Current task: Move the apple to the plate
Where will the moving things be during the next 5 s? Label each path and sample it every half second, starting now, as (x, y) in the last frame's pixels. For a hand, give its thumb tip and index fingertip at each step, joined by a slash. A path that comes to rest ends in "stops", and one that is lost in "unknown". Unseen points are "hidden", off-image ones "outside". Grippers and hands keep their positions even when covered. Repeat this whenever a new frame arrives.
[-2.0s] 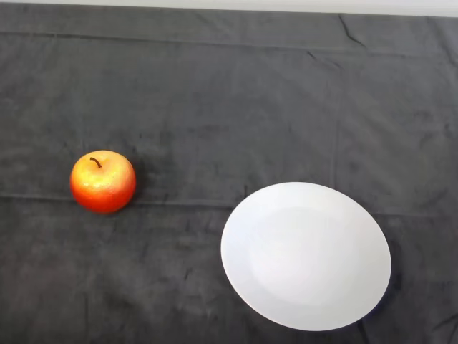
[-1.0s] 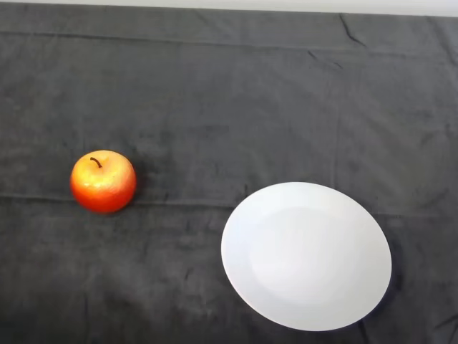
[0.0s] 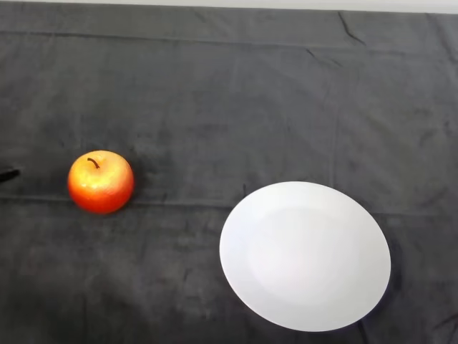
red and yellow apple: (102, 181) (102, 181) (102, 181) (102, 181) (115, 185) (112, 172) (146, 143) (190, 131) (230, 154) (274, 178) (305, 226)
black robot hand: (18, 172)/(0, 61) (79, 204)/(6, 82) (120, 222)/(64, 89) (134, 241)/(96, 108) (142, 224)/(137, 144) (139, 210)/(137, 144) (165, 187)/(172, 114) (203, 176)/(223, 97) (238, 200)/(266, 123) (277, 225)/(313, 150) (303, 273)/(348, 204)

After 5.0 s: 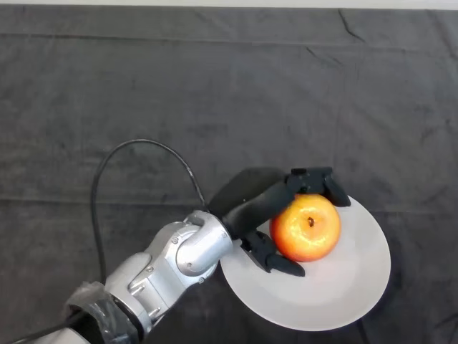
black robot hand: (303, 273)/(348, 204) (309, 280)/(356, 178) (246, 259)/(291, 123) (209, 213)/(237, 47) (138, 197)/(133, 34) (65, 188)/(21, 27) outside outside outside outside outside

